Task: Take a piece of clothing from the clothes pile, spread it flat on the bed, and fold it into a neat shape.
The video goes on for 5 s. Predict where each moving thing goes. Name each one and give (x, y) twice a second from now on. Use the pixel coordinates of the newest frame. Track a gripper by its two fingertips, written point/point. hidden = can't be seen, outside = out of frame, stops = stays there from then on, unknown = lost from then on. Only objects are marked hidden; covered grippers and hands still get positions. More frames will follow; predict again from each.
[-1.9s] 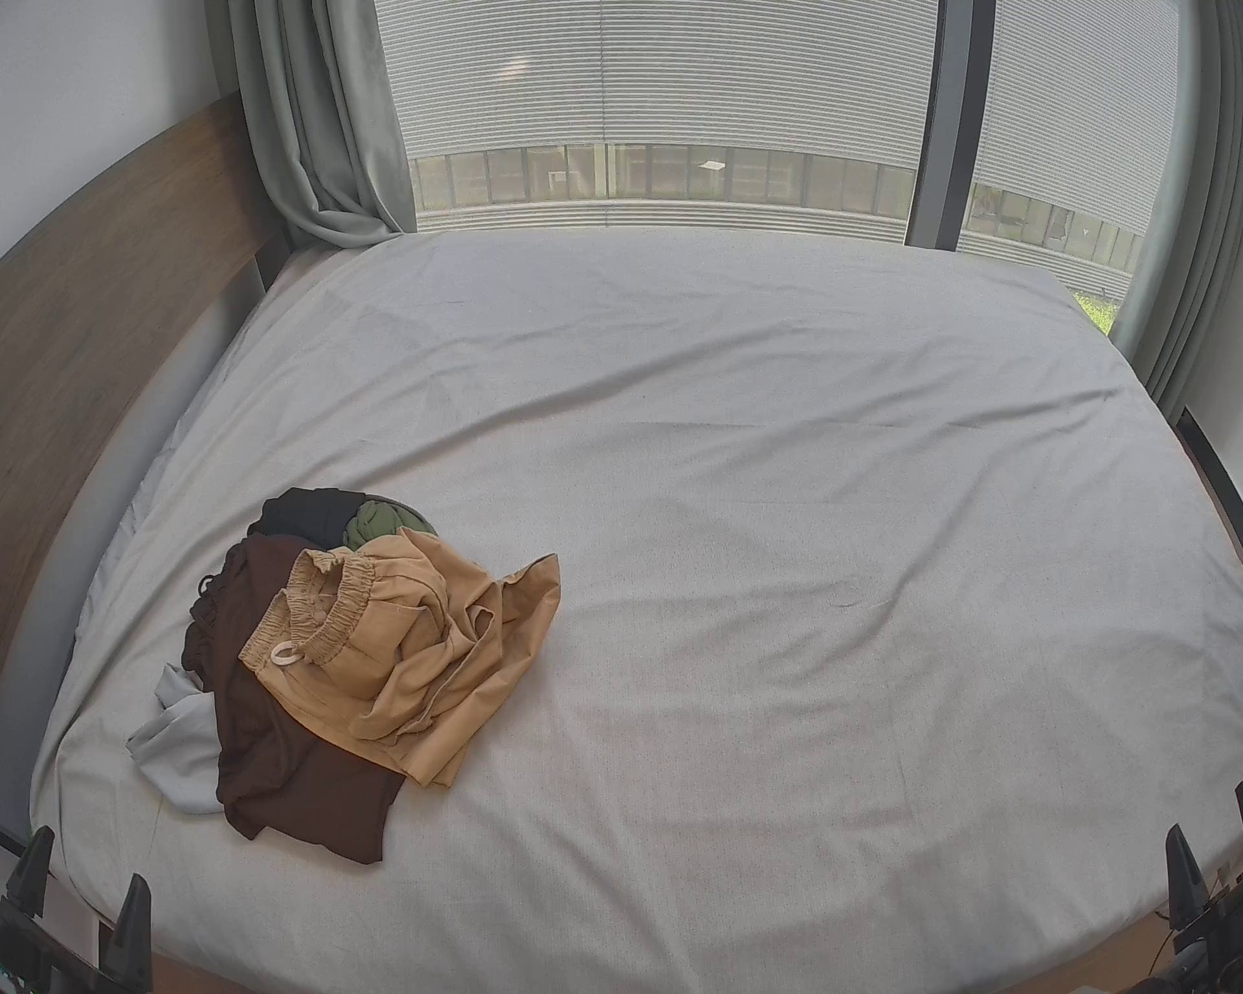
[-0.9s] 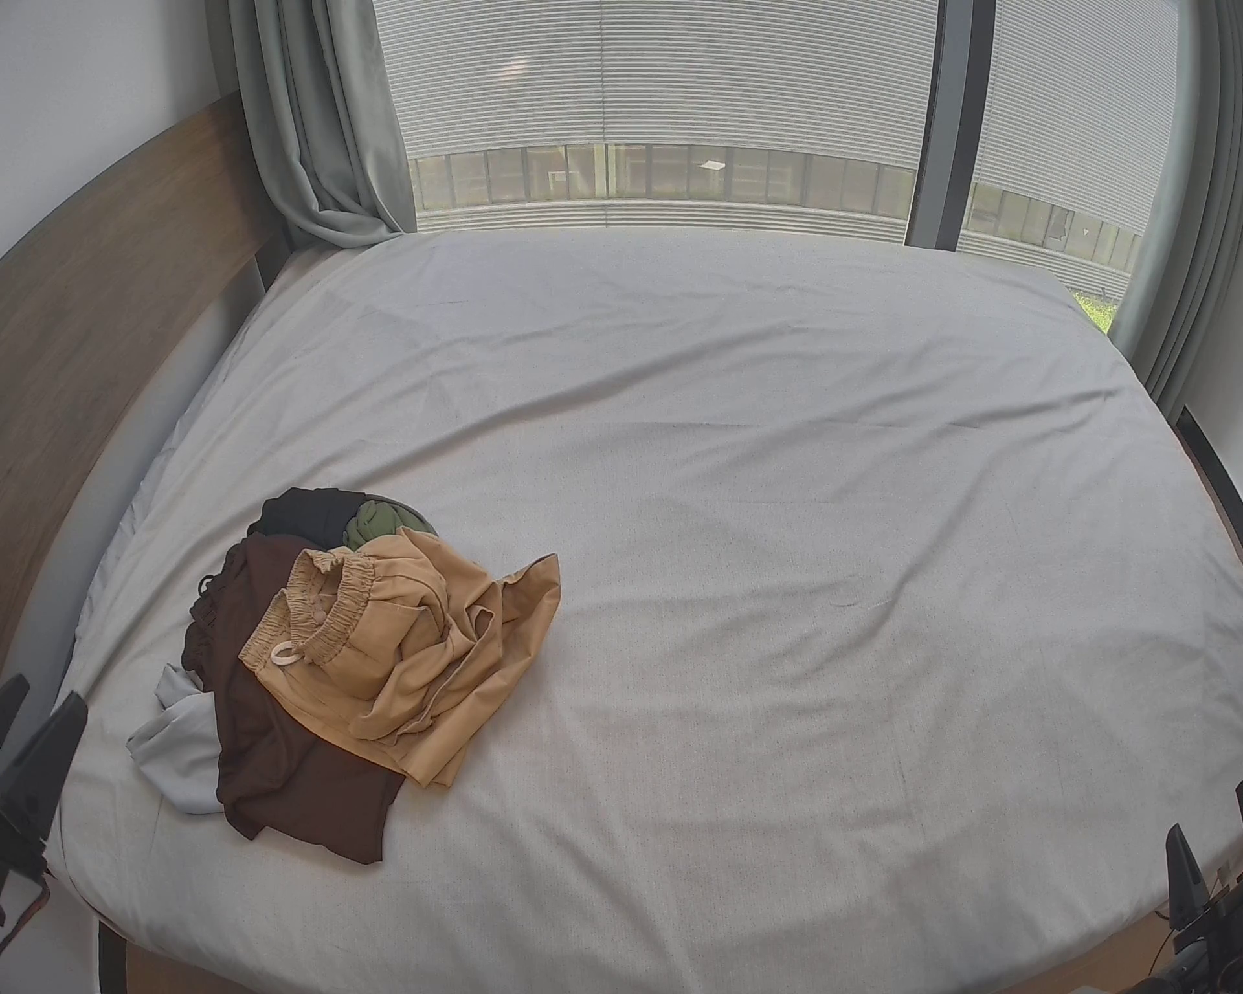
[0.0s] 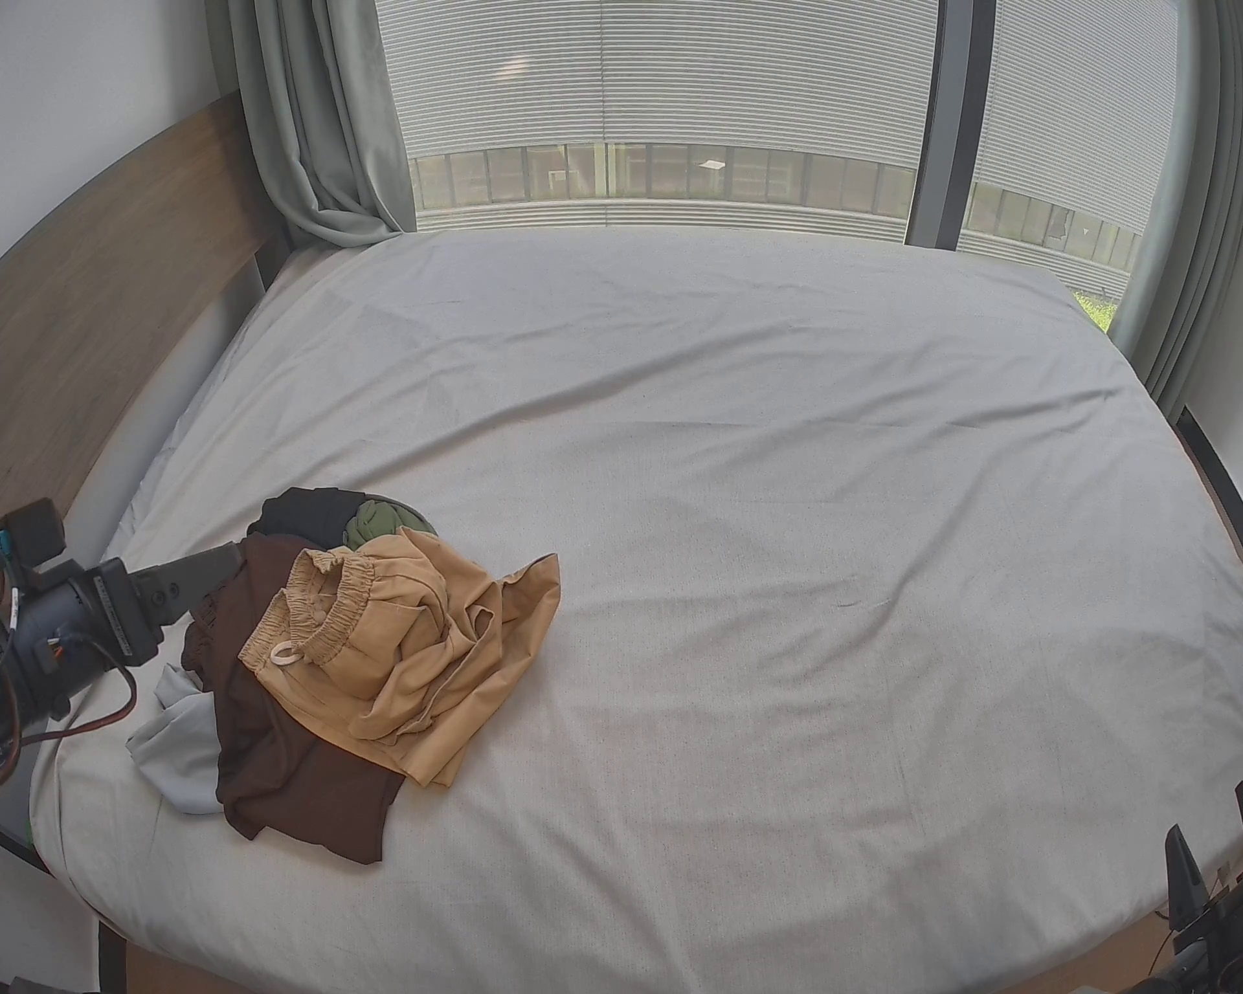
robot's left gripper: (156, 568)/(228, 549) (213, 565)/(286, 546) (272, 560)/(343, 543) (311, 577)/(381, 563) (334, 578)/(405, 565) (355, 583)/(423, 572) (383, 586)/(408, 583) (401, 591)/(404, 590) (409, 570)/(412, 567) (412, 569)/(415, 566) (425, 568)/(427, 564)

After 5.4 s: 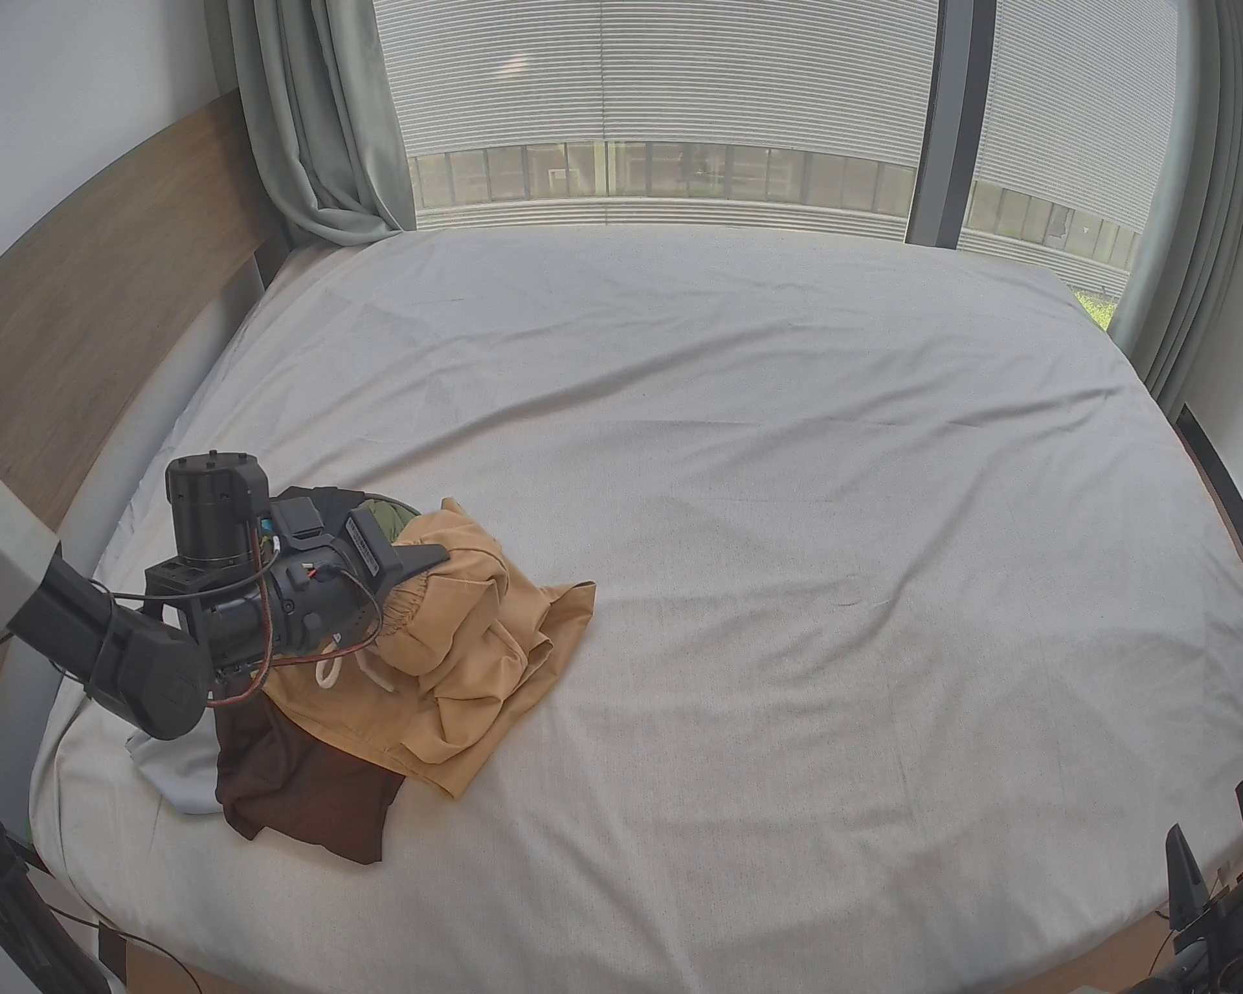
tan drawstring shorts: (433, 650) (452, 648) (471, 645) (521, 637) (613, 602) (700, 575) (755, 580) (805, 587) (810, 588) (729, 607) (700, 638)
robot's left gripper: (441, 556)/(444, 552) (479, 539)/(481, 534) (509, 501)/(510, 494) (565, 447)/(566, 439) (611, 337)/(610, 328) (709, 240)/(707, 229) (797, 274)/(796, 263) (879, 277)/(877, 267) (885, 277)/(883, 267) (684, 384)/(684, 376) (569, 472)/(570, 466)

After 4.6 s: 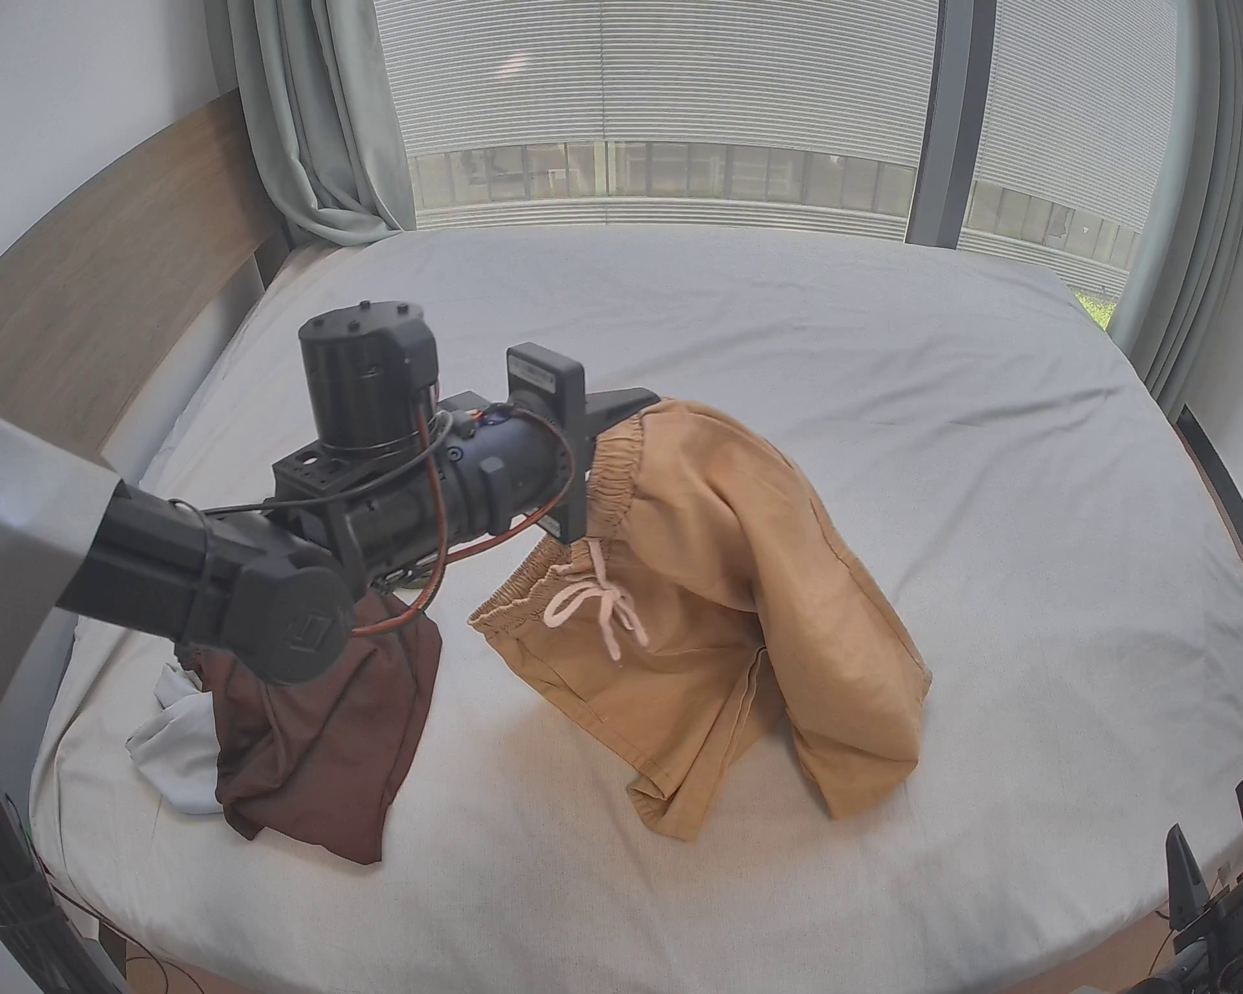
tan drawstring shorts: (719, 610) (695, 646) (662, 679) (627, 714) stops
robot's left gripper: (652, 402)/(652, 394) (557, 488)/(558, 483) (461, 608)/(464, 606) (390, 665)/(393, 664) (427, 676)/(430, 676) (429, 671)/(432, 670) (419, 658)/(422, 657) stops
robot's right gripper: (1179, 822)/(1242, 781) (1179, 822)/(1242, 782) (1178, 822)/(1241, 782) (1178, 822)/(1241, 782) (1180, 820)/(1242, 782) outside (1172, 499)/(1181, 504) (1023, 543)/(1061, 546) (943, 606)/(989, 608) (888, 638)/(937, 637) (858, 662)/(905, 667)

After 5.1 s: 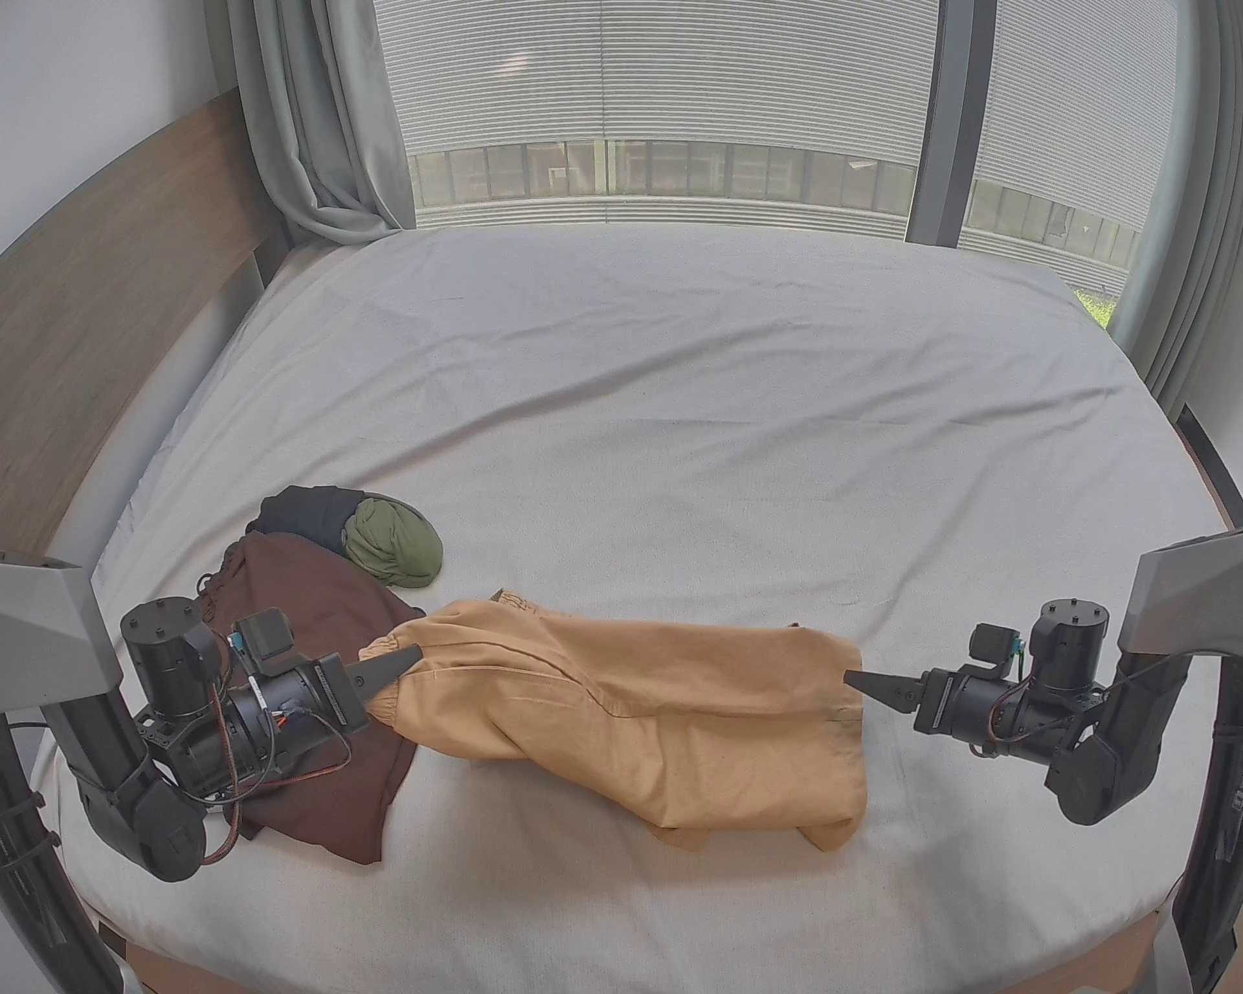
tan drawstring shorts: (627, 712) (627, 712) (629, 712) (629, 713) (629, 714) (629, 714) (631, 703) (633, 688) (640, 667) (649, 643) (656, 628)
robot's left gripper: (414, 650)/(417, 650) (415, 652)/(417, 651) (415, 652)/(418, 651) (417, 654)/(420, 653) (421, 654)/(424, 654) (422, 653)/(425, 653) (422, 649)/(424, 648) (410, 605)/(412, 604) (404, 578)/(407, 577) (385, 545)/(387, 544) (375, 536)/(377, 535)
robot's right gripper: (850, 671)/(897, 676) (822, 688)/(866, 696) (787, 718)/(831, 725) (789, 698)/(829, 702) (776, 693)/(816, 698) (781, 701)/(814, 706) (806, 704)/(808, 704) (825, 658)/(827, 658) (844, 618)/(845, 618) (897, 557)/(898, 557) (921, 533)/(922, 534)

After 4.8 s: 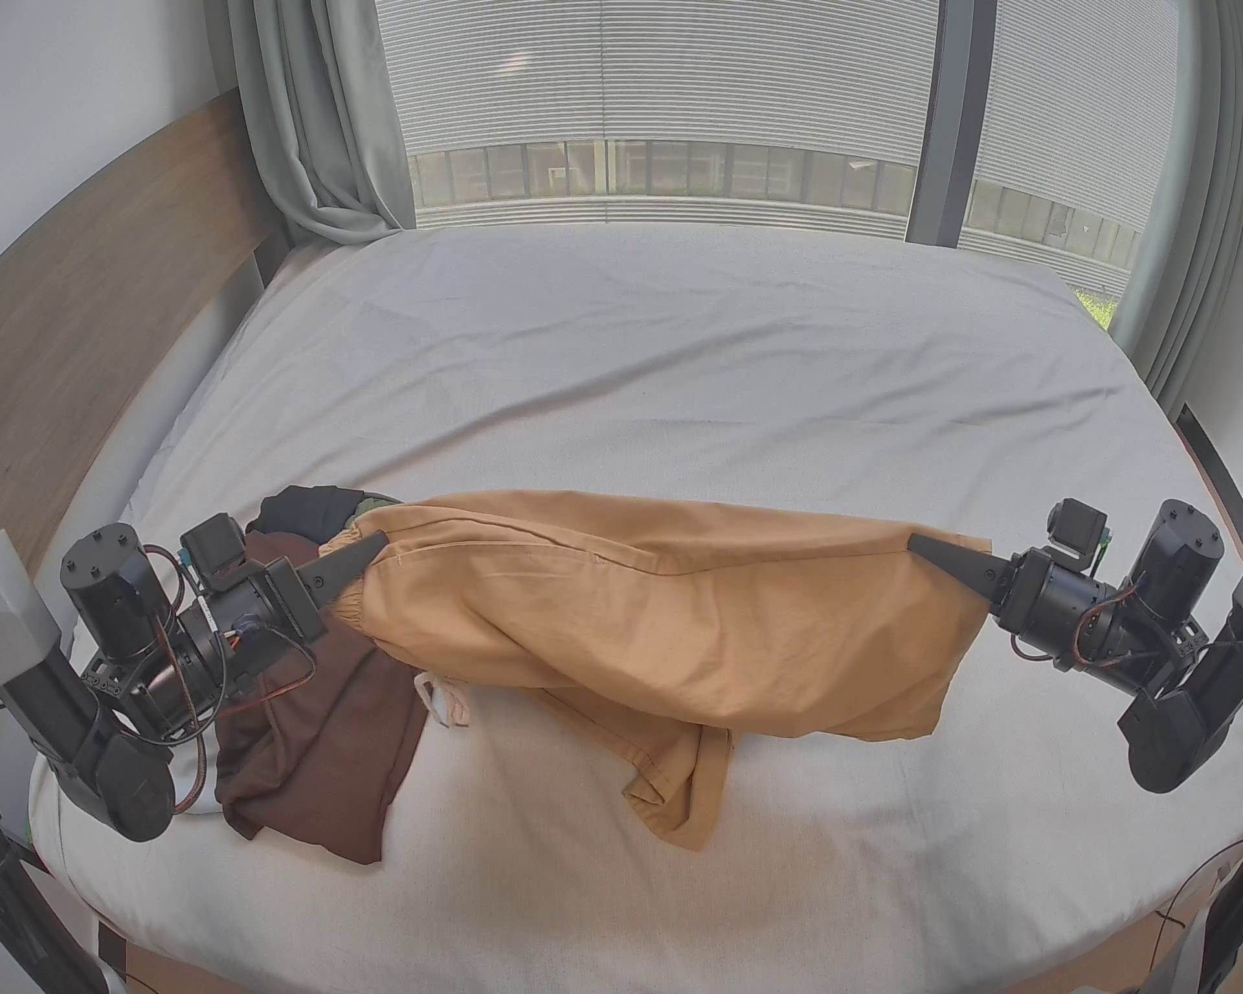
tan drawstring shorts: (655, 629) (658, 627) (660, 625) (657, 625) (663, 610) (669, 592) (672, 586) (678, 587) (684, 590) (689, 590) (682, 600)
robot's left gripper: (377, 537)/(379, 536) (368, 534)/(371, 533) (361, 528)/(364, 528) (350, 536)/(353, 535) (362, 524)/(365, 523) (391, 480)/(395, 478) (420, 479)/(423, 478) (445, 476)/(448, 474) (468, 454)/(471, 452) (487, 449)/(490, 447) (490, 444)/(496, 440)
robot's right gripper: (914, 537)/(915, 537) (931, 524)/(931, 524) (945, 507)/(946, 507) (946, 497)/(947, 497) (939, 480)/(940, 481) (920, 439)/(921, 440) (908, 441)/(908, 441) (908, 442)/(909, 442) (903, 447)/(904, 448) (903, 447)/(904, 448) (897, 436)/(911, 446)

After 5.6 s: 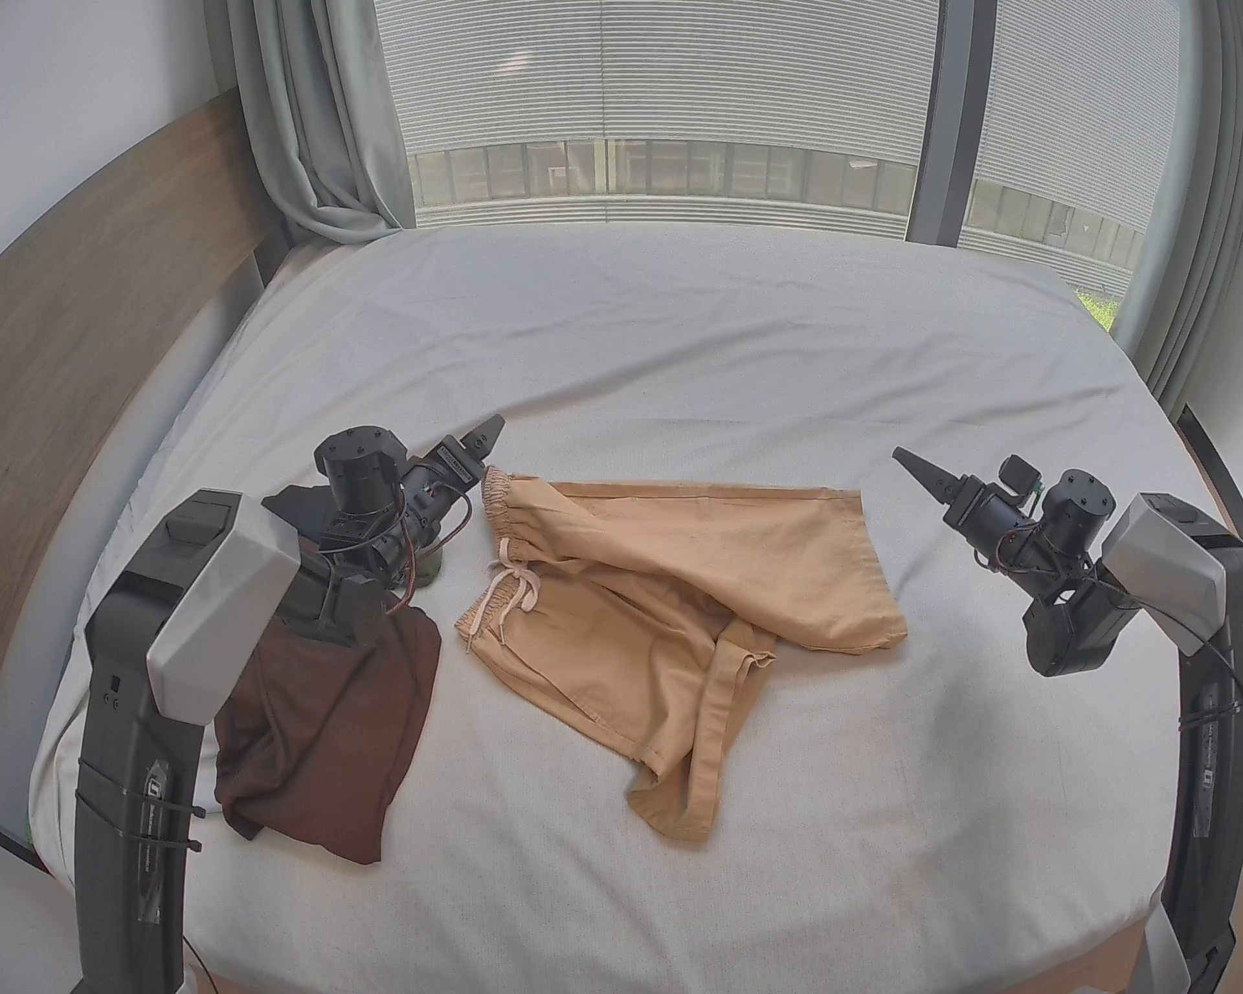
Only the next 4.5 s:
tan drawstring shorts: (670, 615) (670, 615) (670, 615) (670, 615) (670, 615) (670, 615) (670, 615) (680, 623) (691, 631) (697, 633)
robot's left gripper: (446, 464)/(497, 420) (433, 546)/(490, 506) (416, 599)/(473, 569) (406, 594)/(463, 565) (408, 596)/(465, 567) (410, 591)/(467, 563) (411, 591)/(468, 563) (411, 592)/(467, 563) (418, 599)/(475, 571) (422, 618)/(479, 591)
robot's right gripper: (900, 451)/(925, 469) (852, 517)/(885, 526) (762, 605)/(803, 603) (736, 659)/(779, 653) (716, 690)/(761, 683) (698, 688)/(744, 680) (710, 687)/(717, 686) (778, 698)/(781, 698) (863, 683)/(865, 683) (891, 681)/(893, 682)

